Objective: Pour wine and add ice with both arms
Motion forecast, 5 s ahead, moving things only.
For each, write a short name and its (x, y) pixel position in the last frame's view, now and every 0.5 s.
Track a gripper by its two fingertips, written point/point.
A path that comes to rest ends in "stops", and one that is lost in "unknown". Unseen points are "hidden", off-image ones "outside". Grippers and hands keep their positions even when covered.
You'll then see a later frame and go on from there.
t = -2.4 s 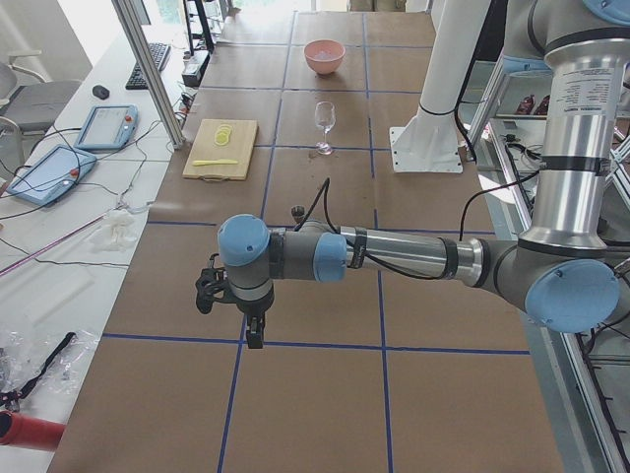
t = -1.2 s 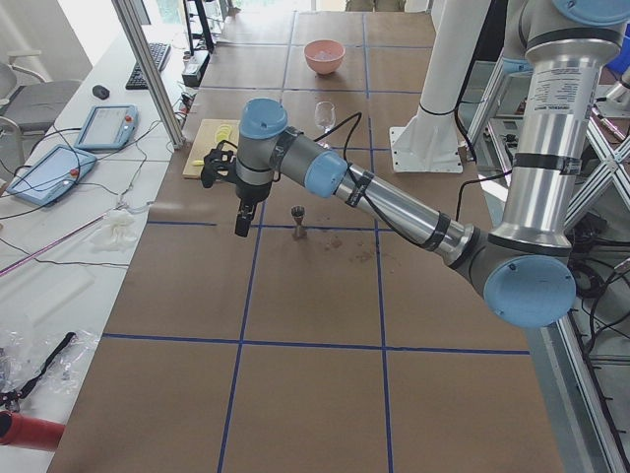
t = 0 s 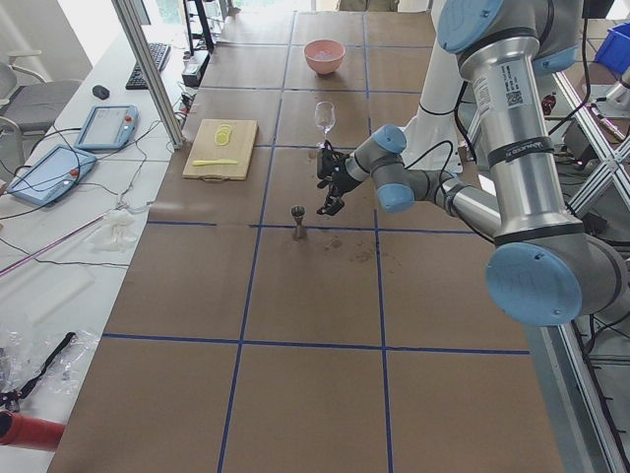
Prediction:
steel jigger: (298, 222) (298, 222) (298, 222) (298, 222) (298, 222) (297, 221) (294, 214) (284, 187) (283, 159) (282, 130) (285, 115)
robot's left gripper: (319, 213)/(319, 189) (320, 225)/(320, 203) (308, 229)/(308, 210) (300, 226)/(300, 210) (298, 230)/(297, 215) (296, 230)/(296, 218) (292, 223)/(292, 219) (281, 194)/(281, 189) (277, 152)/(278, 148) (276, 130)/(278, 126) (279, 118)/(280, 115)
robot's right gripper: (306, 2)/outside (304, 3)/outside (304, 5)/outside (303, 5)/outside (303, 5)/outside (302, 6)/outside (302, 6)/outside (302, 5)/outside (302, 8)/(303, 2) (302, 22)/(305, 15) (307, 39)/(310, 33)

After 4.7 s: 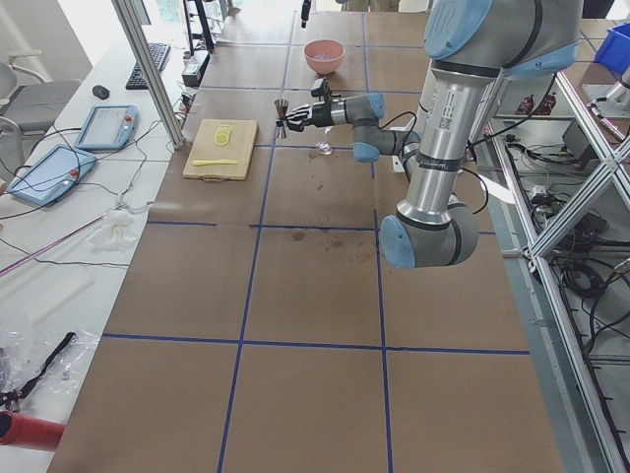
steel jigger: (282, 118) (288, 112) (296, 109) (308, 110) (316, 110) (320, 106) (324, 102) (321, 103) (318, 104) (316, 101) (315, 99)
robot's left gripper: (277, 124)/(278, 121) (282, 115)/(283, 112) (293, 116)/(295, 113) (303, 116)/(305, 114) (315, 116)/(318, 114) (321, 111)/(323, 111) (320, 105)/(323, 106) (316, 104)/(318, 107) (313, 106)/(315, 110) (311, 103)/(313, 107) (311, 100)/(312, 104)
robot's right gripper: (304, 30)/(307, 24) (310, 44)/(314, 37) (318, 50)/(321, 42) (319, 54)/(322, 46) stops

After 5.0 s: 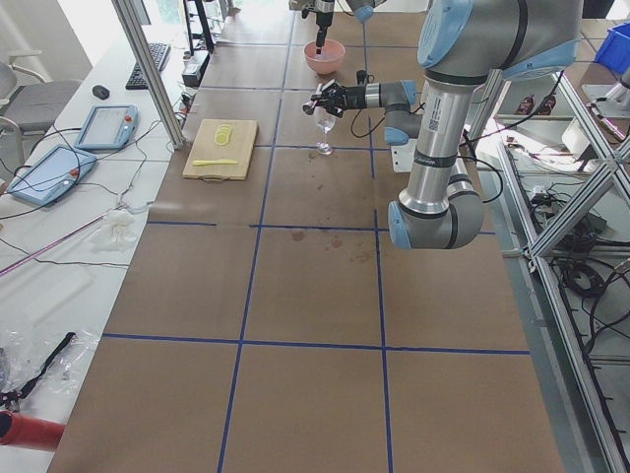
steel jigger: (315, 99) (315, 99) (311, 96) (306, 95) (304, 99) (301, 105) (300, 112) (299, 120) (297, 123) stops
robot's left gripper: (311, 100)/(312, 105) (311, 99)/(312, 105) (308, 96)/(309, 101) (302, 95)/(303, 100) (297, 98)/(298, 101) (296, 110)/(298, 111) (293, 124)/(295, 125) (292, 126)/(294, 127) (291, 126)/(293, 127) (289, 126)/(291, 127) (286, 126)/(288, 127)
robot's right gripper: (319, 56)/(322, 49) (319, 56)/(322, 49) (319, 56)/(322, 48) (322, 55)/(324, 47) (324, 56)/(326, 47) (326, 57)/(327, 48) (328, 61)/(329, 52) (329, 64)/(330, 54) (330, 65)/(331, 56) stops

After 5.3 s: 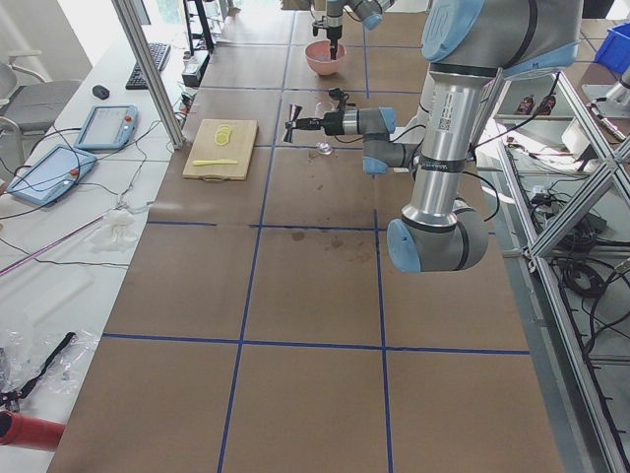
steel jigger: (291, 123) (291, 123) (291, 123) (291, 123) (291, 130) (291, 146) (292, 163) (293, 179) (294, 195) (294, 205) (294, 215)
robot's left gripper: (286, 126)/(287, 127) (285, 126)/(287, 127) (285, 126)/(287, 127) (285, 126)/(287, 127) (286, 127)/(288, 127) (286, 139)/(288, 139) (286, 168)/(288, 167) (290, 189)/(291, 186) (291, 200)/(292, 195) (291, 213)/(291, 209) (291, 227)/(291, 222)
robot's right gripper: (334, 68)/(334, 60) (334, 67)/(334, 63) (334, 67)/(334, 63) (332, 64)/(332, 60) (326, 56)/(326, 52) (319, 50)/(320, 47) (313, 46)/(313, 44) (306, 45)/(307, 43) (297, 47)/(298, 47) (299, 57)/(301, 57) (302, 62)/(304, 63)

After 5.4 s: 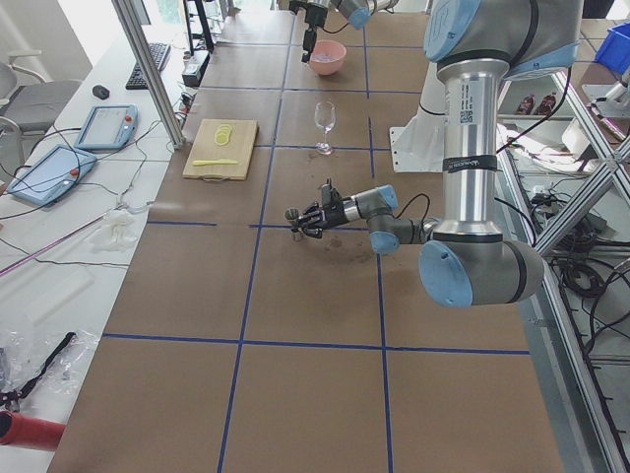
robot's left gripper: (292, 230)/(292, 225) (294, 230)/(294, 225) (296, 227)/(296, 222) (297, 228)/(297, 220) (299, 234)/(300, 215) (304, 232)/(306, 212) (309, 233)/(312, 213) (310, 234)/(313, 214) (310, 234)/(314, 214) (313, 231)/(316, 211) (314, 221)/(320, 201)
robot's right gripper: (304, 65)/(305, 65) (305, 66)/(306, 67) (306, 69)/(308, 70) (308, 71)/(309, 72) (311, 76)/(312, 77) (315, 82)/(316, 83) (322, 93)/(323, 94) (324, 101)/(324, 101) (322, 101)/(323, 101) (322, 97)/(323, 97) (319, 92)/(321, 90)

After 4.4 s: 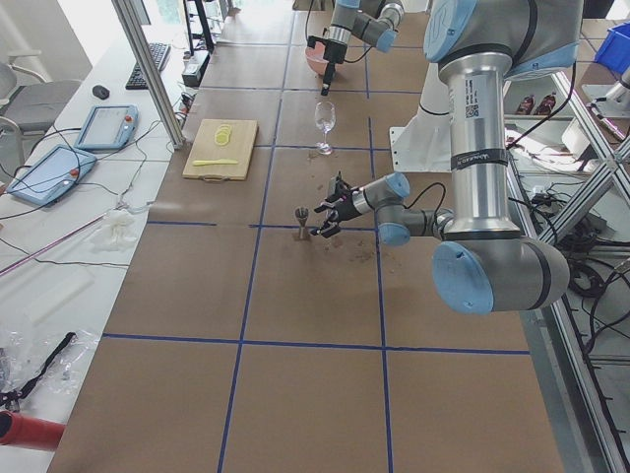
robot's left gripper: (312, 232)/(315, 212) (314, 223)/(320, 202) (309, 206)/(317, 186) (292, 192)/(300, 171) (267, 179)/(277, 161) (234, 206)/(248, 185) (232, 263)/(247, 235) (245, 296)/(258, 266) (251, 322)/(260, 289) (253, 330)/(261, 296) (253, 331)/(261, 297)
robot's right gripper: (322, 97)/(323, 97) (319, 93)/(321, 91) (309, 82)/(312, 78) (301, 71)/(301, 63) (295, 58)/(292, 47) (290, 35)/(287, 27) (298, 18)/(296, 10) (301, 11)/(300, 3) (303, 8)/(303, 1) (306, 7)/(307, 0) (310, 9)/(311, 3)

